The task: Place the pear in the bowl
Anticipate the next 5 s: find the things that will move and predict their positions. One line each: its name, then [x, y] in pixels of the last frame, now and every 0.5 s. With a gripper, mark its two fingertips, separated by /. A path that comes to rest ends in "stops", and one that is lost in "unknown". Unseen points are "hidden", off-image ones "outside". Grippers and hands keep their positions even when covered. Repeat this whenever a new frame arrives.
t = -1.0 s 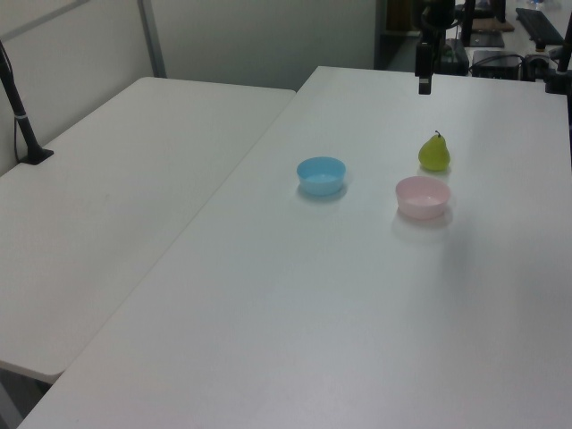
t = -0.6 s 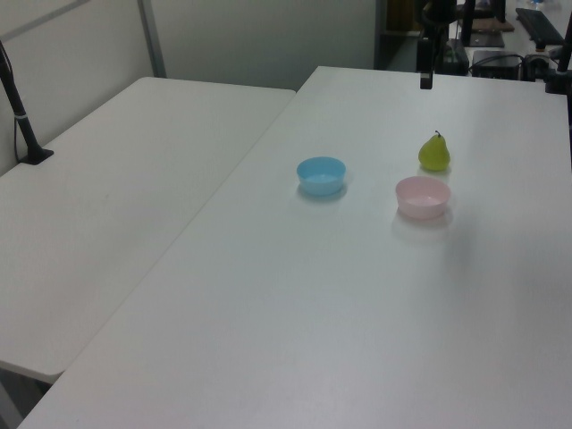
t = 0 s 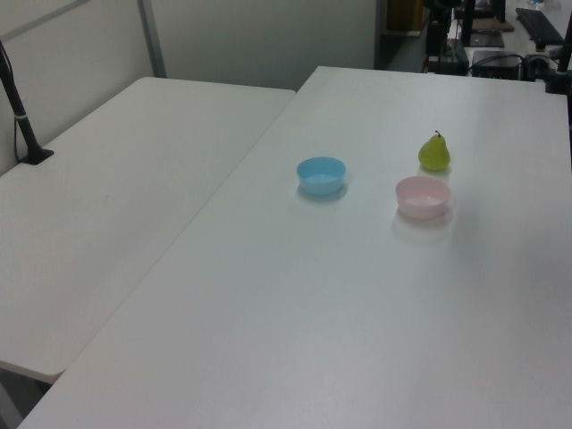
green pear: [434, 154] [434, 154] [434, 154] [434, 154] [434, 153] [438, 149] [450, 124] [445, 125] [430, 148] [427, 171] [425, 184]
gripper: [440, 53]/[433, 72] [451, 61]/[448, 78] [444, 103]/[441, 120] [432, 134]/[430, 151] [431, 146]/[429, 162] [434, 146]/[432, 160] [446, 122]/[443, 136] [441, 119]/[438, 133] [428, 143]/[420, 159] [424, 164]/[417, 182] [421, 177]/[415, 195]

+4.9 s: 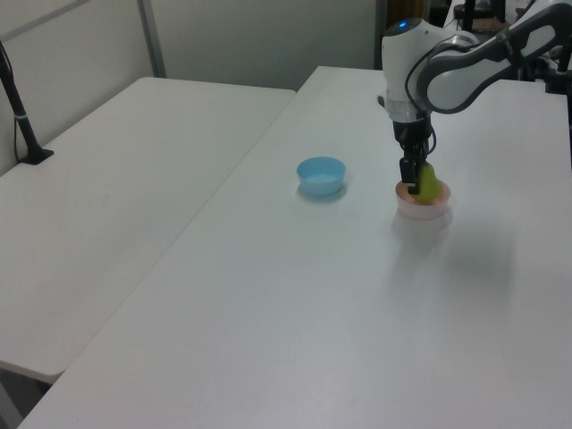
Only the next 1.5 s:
gripper: [421, 176]/[414, 193] [422, 177]/[413, 200] [416, 161]/[406, 184] [413, 107]/[401, 128]

